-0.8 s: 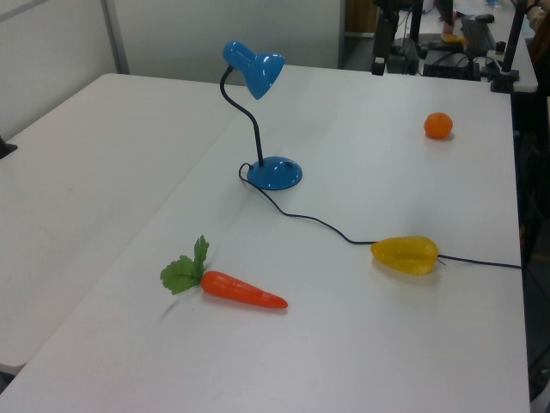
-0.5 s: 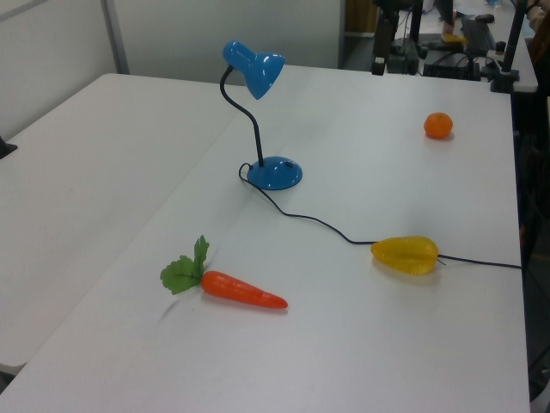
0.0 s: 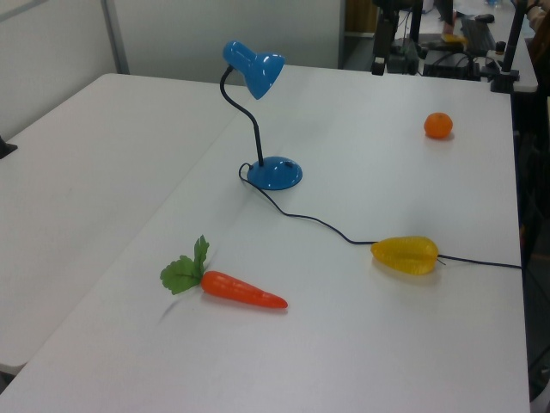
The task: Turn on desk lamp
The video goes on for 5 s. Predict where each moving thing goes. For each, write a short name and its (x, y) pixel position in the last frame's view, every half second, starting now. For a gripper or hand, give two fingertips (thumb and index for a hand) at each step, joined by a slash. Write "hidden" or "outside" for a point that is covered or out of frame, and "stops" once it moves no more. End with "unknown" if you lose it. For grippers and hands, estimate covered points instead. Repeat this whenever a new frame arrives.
human hand: outside outside outside outside outside outside outside (545, 57)/(546, 70) (541, 61)/(546, 72) (537, 64)/(546, 74) (535, 67)/(543, 76)
gripper: (383, 58)/(377, 73) (382, 61)/(377, 74) (379, 72)/(378, 74) (375, 71)/(375, 71) (374, 76)/(374, 76) (362, 92)/(361, 92) (335, 109)/(335, 109) (314, 122)/(314, 122) (296, 132)/(295, 132) (292, 146)/(292, 146) (289, 152)/(289, 153)

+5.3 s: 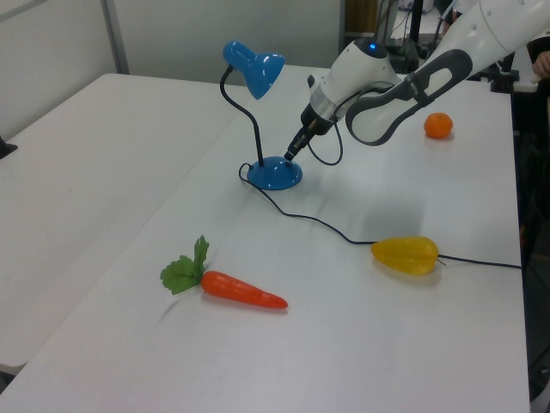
human hand: (534, 68)/(542, 77) (533, 69)/(542, 78) (533, 70)/(541, 79) (533, 71)/(542, 81) (537, 67)/(545, 75) (545, 57)/(548, 67) outside outside outside outside outside
gripper: (288, 158)/(288, 158) (288, 160)/(288, 161) (287, 161)/(287, 161) (287, 162)/(287, 162) (286, 161)/(286, 161) (293, 152)/(292, 152) (328, 140)/(326, 143) (369, 101)/(360, 118) (395, 63)/(381, 77) (395, 53)/(382, 64) (382, 51)/(376, 63)

